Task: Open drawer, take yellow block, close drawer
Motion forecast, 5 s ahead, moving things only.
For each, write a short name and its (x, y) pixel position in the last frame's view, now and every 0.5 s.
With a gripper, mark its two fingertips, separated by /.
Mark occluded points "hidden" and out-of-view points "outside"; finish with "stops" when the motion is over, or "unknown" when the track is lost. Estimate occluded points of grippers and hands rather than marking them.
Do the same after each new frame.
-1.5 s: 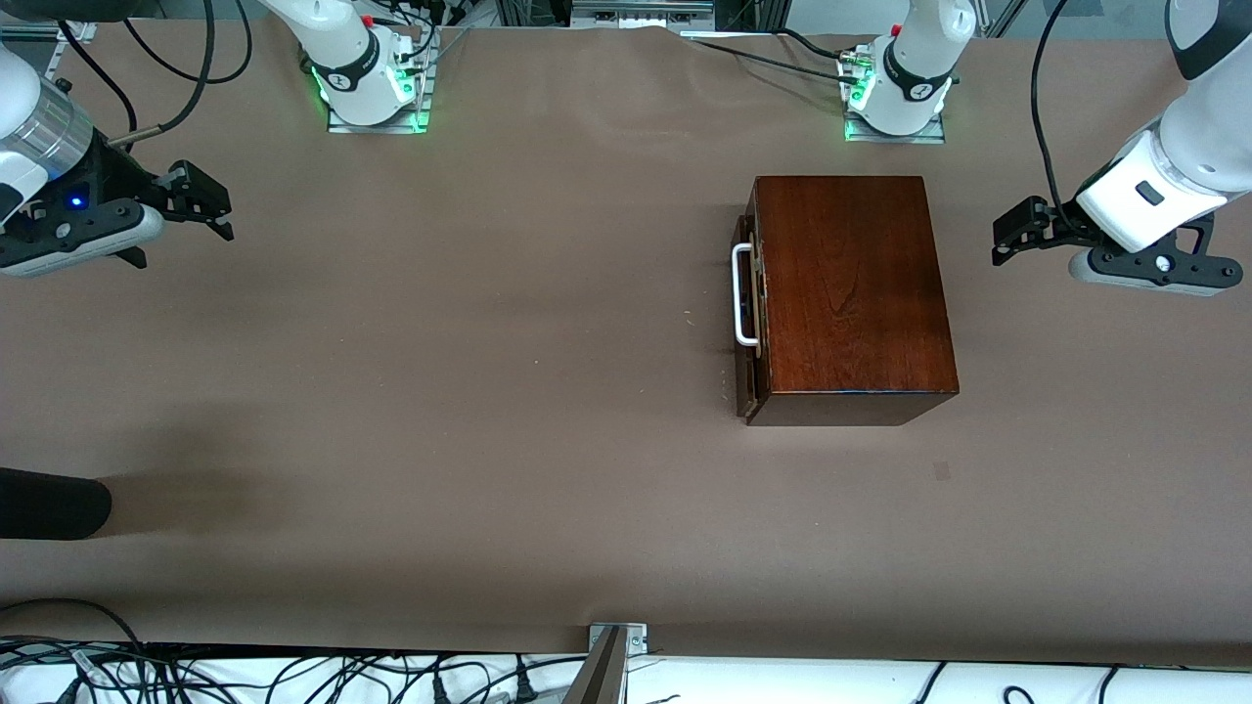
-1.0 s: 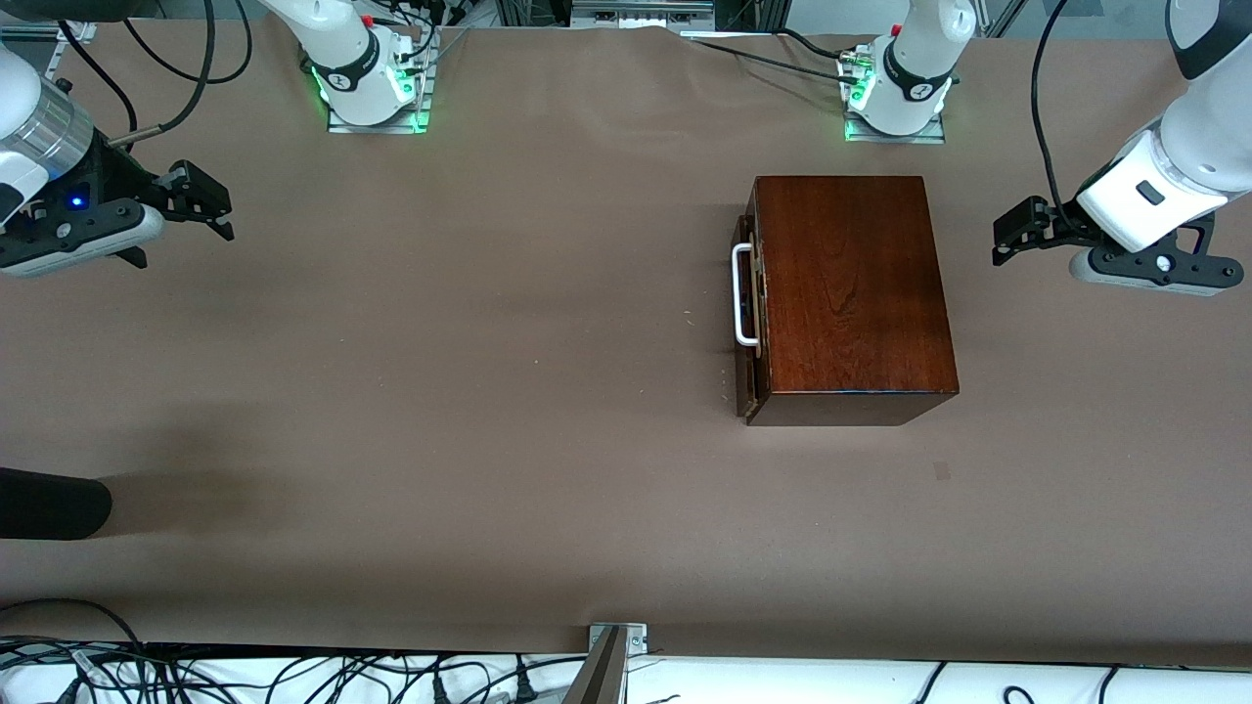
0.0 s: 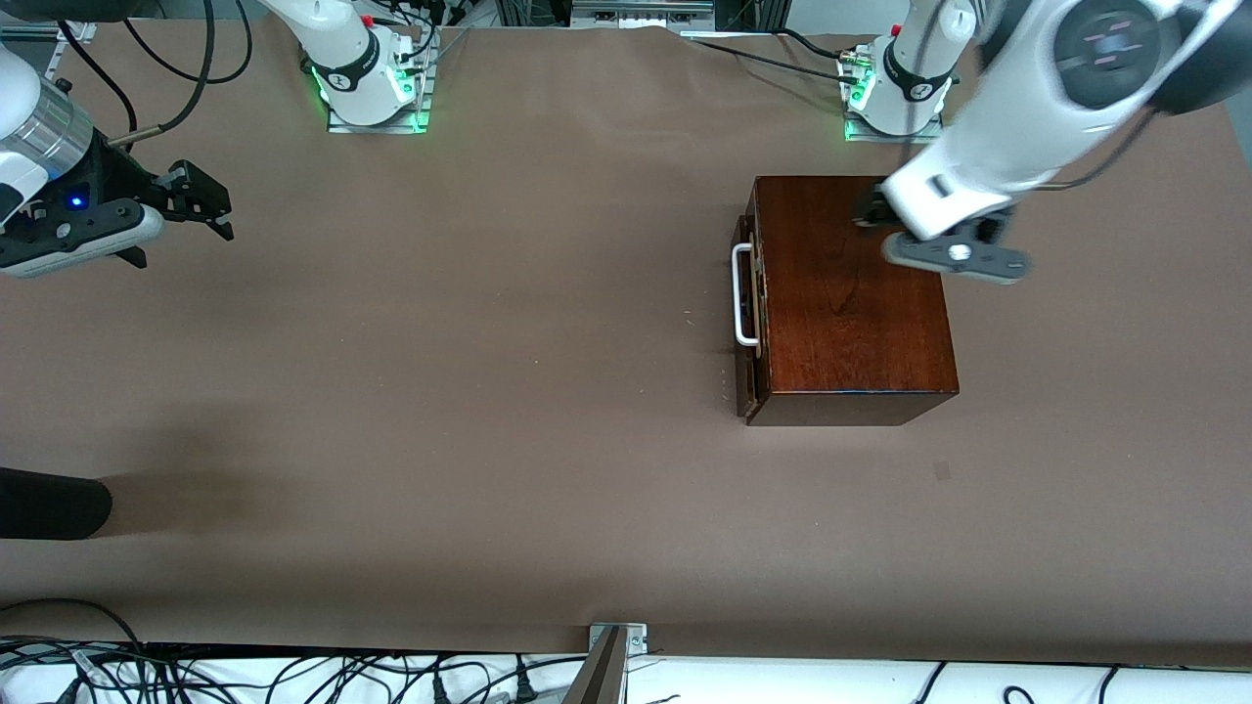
wooden drawer with white handle: (818, 299) (818, 299) (818, 299) (818, 299) (818, 299) (812, 299) (783, 299) (760, 299) stops
robot's left gripper: (871, 224)/(944, 239) (744, 246)/(811, 251) (695, 262)/(755, 261) (694, 278)/(750, 273) (690, 285)/(744, 279) (685, 296)/(737, 289) (653, 295)/(705, 287) (624, 292)/(676, 286) (619, 291)/(672, 284) (625, 271)/(676, 264) (641, 248)/(702, 244)
robot's right gripper: (147, 261)/(227, 236) (147, 261)/(226, 236) (148, 259)/(226, 234) (143, 260)/(222, 236) (147, 260)/(225, 235) (148, 260)/(227, 235) (148, 260)/(227, 235) (147, 260)/(225, 235) (148, 267)/(227, 243) (152, 272)/(229, 248) (173, 287)/(246, 263)

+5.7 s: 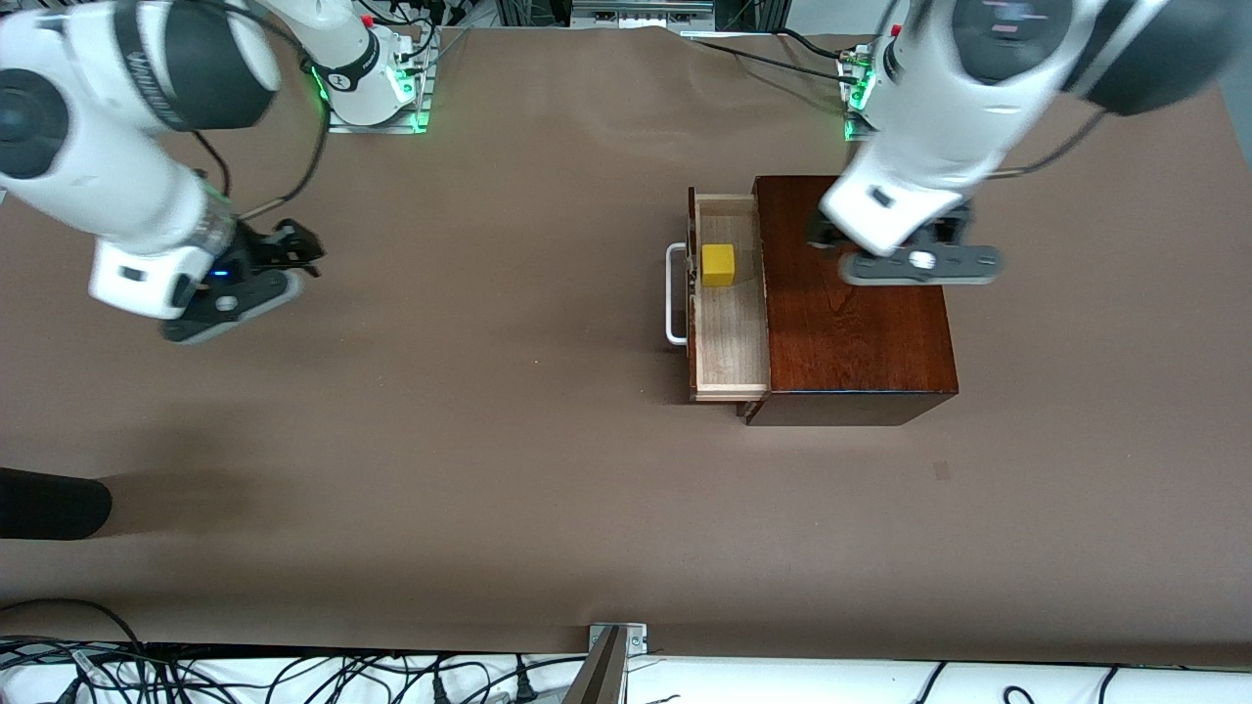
yellow block: (718, 264) (718, 264) (718, 264) (718, 264) (718, 264) (718, 264) (718, 264) (712, 252) (618, 285) (410, 338) (330, 355)
robot's left gripper: (835, 243)/(916, 241) (952, 253)/(1033, 259) (996, 264)/(1074, 267) (999, 262)/(1076, 265) (999, 262)/(1076, 265) (996, 262)/(1074, 265) (993, 261)/(1070, 265) (992, 261)/(1069, 265) (957, 231)/(1033, 249) (812, 172)/(864, 220) (673, 168)/(704, 224)
robot's right gripper: (245, 304)/(312, 273) (470, 251)/(511, 193) (664, 263)/(682, 206) (710, 275)/(713, 225) (718, 281)/(718, 233) (717, 291)/(716, 244) (718, 286)/(717, 259) (716, 270)/(723, 242) (607, 295)/(633, 264) (348, 355)/(386, 336) (313, 367)/(347, 357)

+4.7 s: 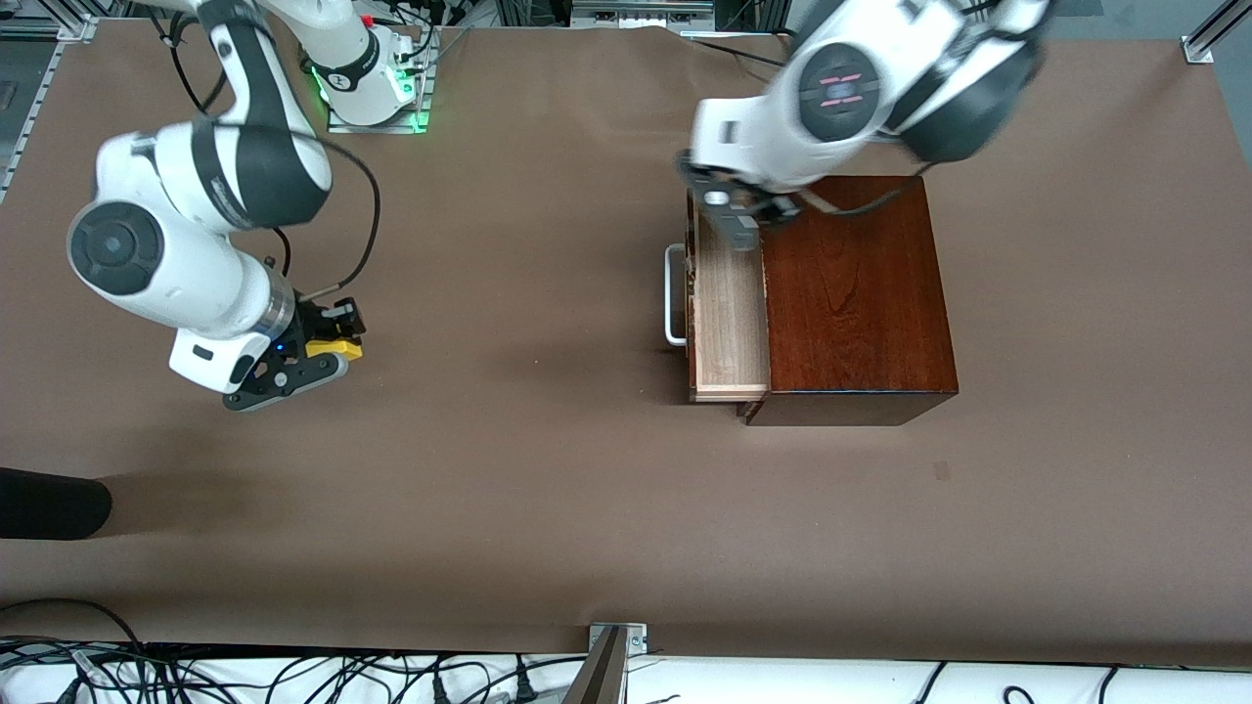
wooden drawer with white handle: (751, 299) (751, 299) (751, 299) (760, 299) (801, 299) (818, 299) stops
robot's left gripper: (727, 156)/(766, 211) (636, 193)/(657, 249) (628, 232)/(627, 286) (672, 253)/(672, 306) (712, 250)/(716, 304) (723, 252)/(729, 307) (728, 251)/(734, 305) (720, 248)/(731, 306) (823, 253)/(858, 317) (921, 301)/(990, 351) (1017, 263)/(1098, 284)
robot's right gripper: (318, 354)/(354, 340) (309, 367)/(342, 360) (324, 363)/(355, 358) (324, 361)/(358, 355) (295, 369)/(350, 361) (231, 327)/(300, 313) (173, 262)/(251, 246) (167, 269)/(246, 252) (155, 273)/(237, 256) stops

